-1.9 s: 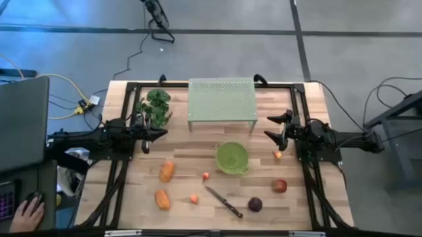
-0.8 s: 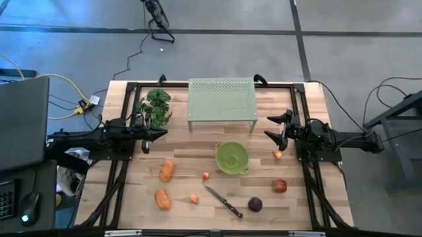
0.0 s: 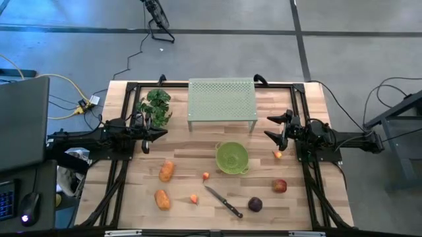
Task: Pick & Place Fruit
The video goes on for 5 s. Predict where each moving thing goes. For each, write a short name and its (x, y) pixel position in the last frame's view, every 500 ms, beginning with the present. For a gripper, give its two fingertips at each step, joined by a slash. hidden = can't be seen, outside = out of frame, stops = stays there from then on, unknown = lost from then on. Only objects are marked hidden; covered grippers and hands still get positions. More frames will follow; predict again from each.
robot's right gripper: (264, 131)/(266, 118) (264, 131)/(266, 118) (264, 131)/(266, 118) (264, 131)/(266, 118) (264, 131)/(266, 118) (264, 131)/(266, 118) (264, 131)/(266, 118) (264, 131)/(266, 118) (264, 129)/(266, 120) (271, 123)/(270, 114) (280, 118)/(277, 108)

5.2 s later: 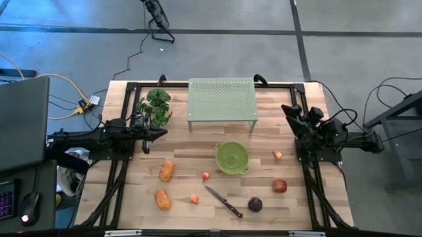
robot's right gripper: (285, 116)/(281, 106) (281, 114)/(278, 103) (266, 118)/(264, 107) (254, 123)/(257, 111) (248, 127)/(253, 114) (243, 134)/(250, 122) (237, 144)/(244, 132) (238, 151)/(247, 140) (237, 156)/(246, 146) (240, 154)/(247, 147) (241, 154)/(247, 149)

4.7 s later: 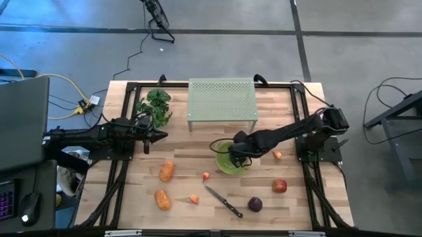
green colander: (232, 158) (232, 158) (231, 162) (232, 160) (229, 158) (221, 144) (221, 111) (231, 83) (238, 68) (238, 79) (235, 88)
robot's right gripper: (240, 153)/(247, 147) (243, 154)/(246, 151) (244, 151)/(244, 151) (244, 149)/(244, 149) (239, 149)/(239, 149) (232, 133)/(232, 133) (235, 104)/(235, 104) (244, 80)/(244, 80) (251, 69)/(251, 69) (252, 81)/(252, 81) (250, 89)/(250, 89)

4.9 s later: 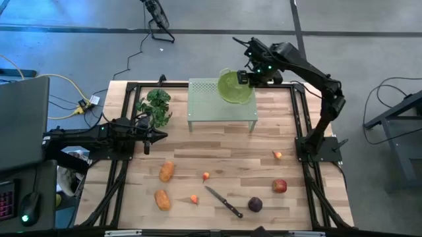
robot's left gripper: (167, 135)/(167, 135) (167, 135)/(167, 135) (167, 135)/(167, 135) (167, 135)/(167, 135) (167, 135)/(167, 135) (167, 135)/(167, 135) (167, 135)/(167, 135) (167, 132)/(168, 138) (169, 131)/(168, 139) (175, 133)/(174, 141) (185, 150)/(183, 160)
robot's right gripper: (250, 87)/(250, 87) (249, 90)/(249, 90) (252, 91)/(252, 91) (252, 91)/(253, 91) (252, 89)/(253, 89) (250, 88)/(251, 87) (254, 84)/(255, 84) (262, 82)/(263, 81) (256, 100)/(257, 99) (253, 119)/(254, 118) (254, 129)/(254, 129)

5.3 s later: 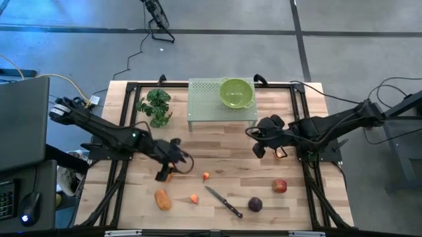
robot's left gripper: (186, 164)/(183, 174) (187, 182)/(183, 191) (193, 191)/(188, 199) (196, 194)/(190, 202) (198, 191)/(192, 200) (196, 194)/(190, 202) (198, 197)/(192, 205) (197, 198)/(192, 205) (196, 199)/(193, 204) (197, 198)/(193, 202) (202, 186)/(199, 191)
robot's right gripper: (250, 135)/(251, 134) (242, 138)/(243, 137) (240, 140)/(241, 139) (240, 141)/(240, 140) (240, 143)/(240, 142) (240, 143)/(240, 142) (240, 143)/(240, 142) (240, 146)/(240, 145) (240, 146)/(241, 145) (241, 151)/(242, 150) (243, 156)/(243, 155)

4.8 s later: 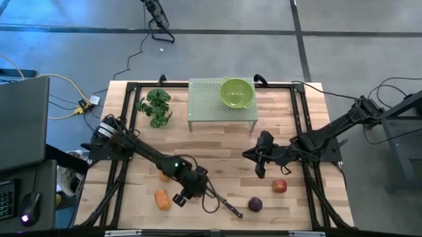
small orange-red fruit: hidden (209, 169) (215, 154) (221, 128) (222, 101) (224, 93) (225, 92) (225, 92) (233, 98) (239, 100) (239, 99)
robot's left gripper: (199, 192)/(196, 197) (208, 174)/(204, 179) (219, 152)/(217, 158) (226, 124)/(225, 130) (226, 97)/(226, 103) (226, 85)/(228, 90) (227, 90)/(229, 95) (227, 90)/(229, 95) (227, 88)/(230, 96) (224, 86)/(227, 94) (210, 95)/(212, 104)
robot's right gripper: (242, 155)/(243, 154) (243, 156)/(244, 155) (244, 163)/(244, 161) stops

